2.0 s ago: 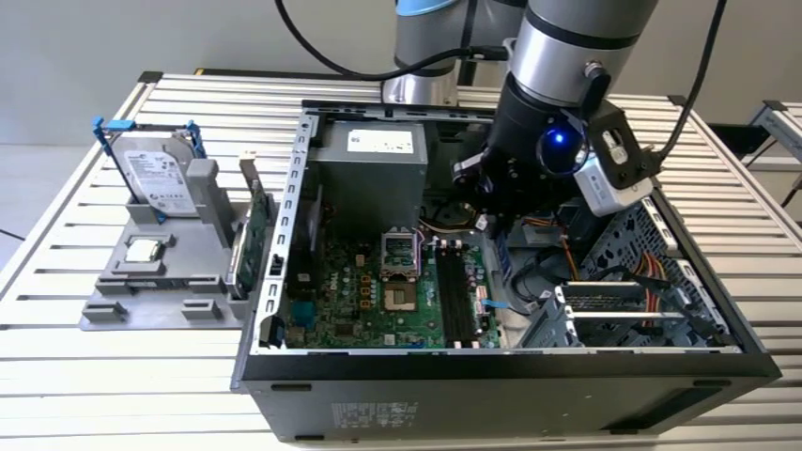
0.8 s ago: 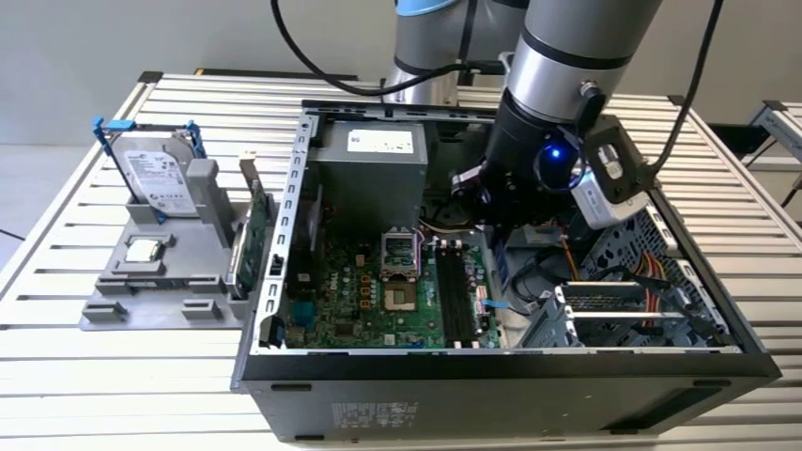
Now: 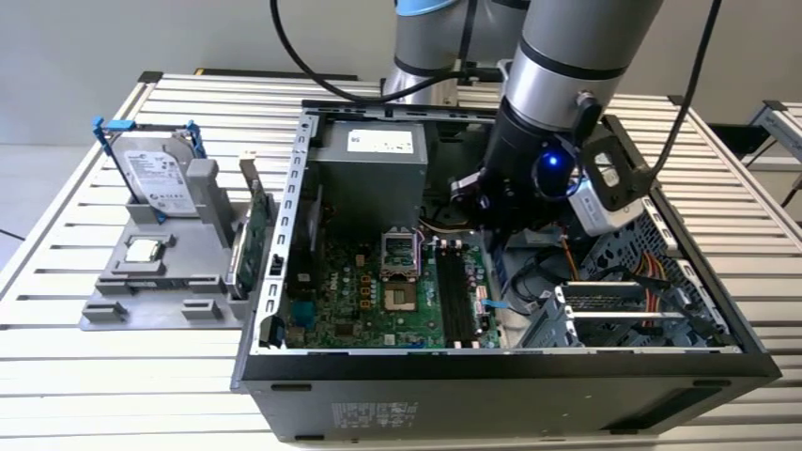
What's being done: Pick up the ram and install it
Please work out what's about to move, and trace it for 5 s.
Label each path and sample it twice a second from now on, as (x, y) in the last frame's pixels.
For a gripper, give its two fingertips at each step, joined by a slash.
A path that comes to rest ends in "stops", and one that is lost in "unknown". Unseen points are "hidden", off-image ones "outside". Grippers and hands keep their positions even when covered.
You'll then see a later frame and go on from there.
blue RAM stick: (496, 253) (495, 257) (493, 260) (492, 262) (491, 264) (490, 266) (489, 268) (488, 270) stops
gripper: (493, 247)/(493, 247) (492, 250)/(492, 250) (490, 255)/(490, 255) (489, 257)/(489, 257) (489, 260)/(489, 260) (488, 261)/(488, 261) (488, 262)/(488, 262) (486, 265)/(486, 265) (485, 268)/(485, 268) stops

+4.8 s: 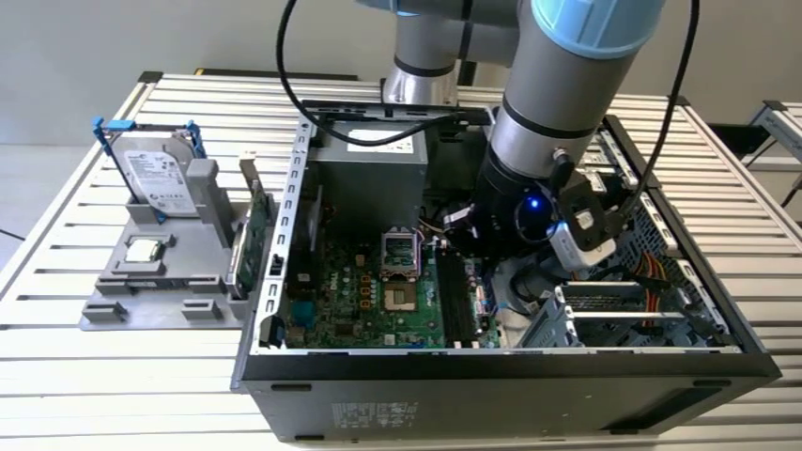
gripper: (484, 271)/(484, 271) (483, 271)/(483, 271) (482, 273)/(482, 273) (481, 274)/(481, 274) (480, 276)/(480, 276) (478, 278)/(478, 278) (477, 279)/(477, 279) stops

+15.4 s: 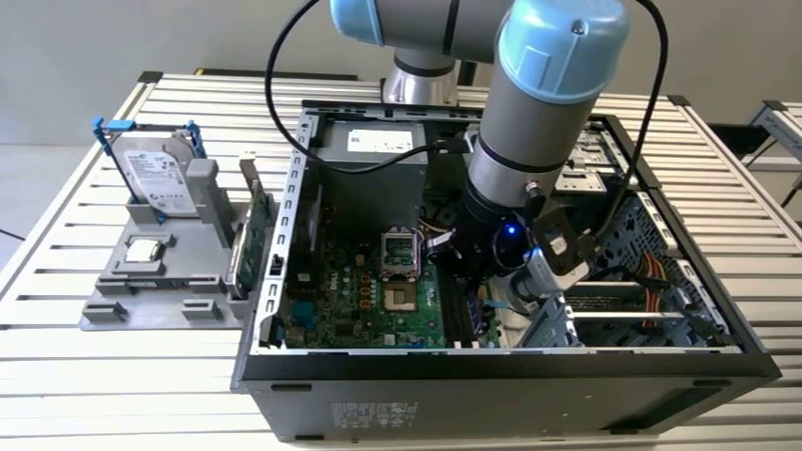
gripper: (468, 289)/(468, 289) (468, 289)/(468, 289) (467, 289)/(467, 289) (467, 290)/(467, 290) (468, 290)/(468, 290) (468, 290)/(468, 290) (468, 290)/(468, 290) (468, 290)/(468, 290) (468, 290)/(468, 290) (505, 284)/(436, 285) (506, 281)/(436, 282)

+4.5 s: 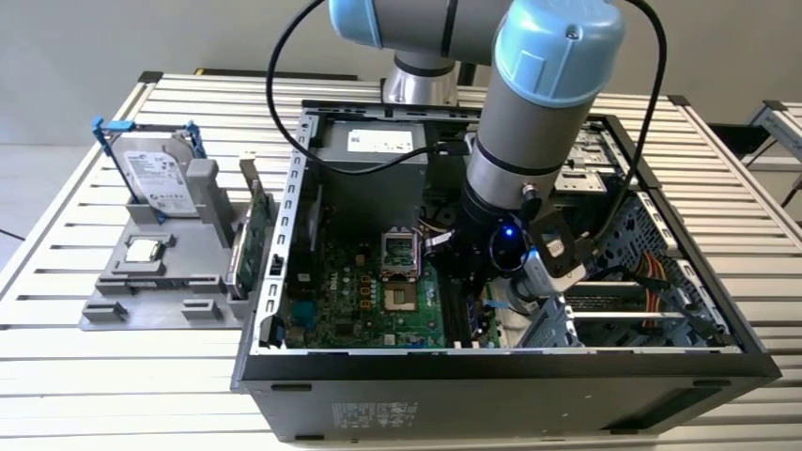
gripper: (505, 284)/(436, 285) (506, 281)/(436, 282) (511, 272)/(439, 273) (508, 270)/(443, 271) (474, 276)/(474, 276) stops

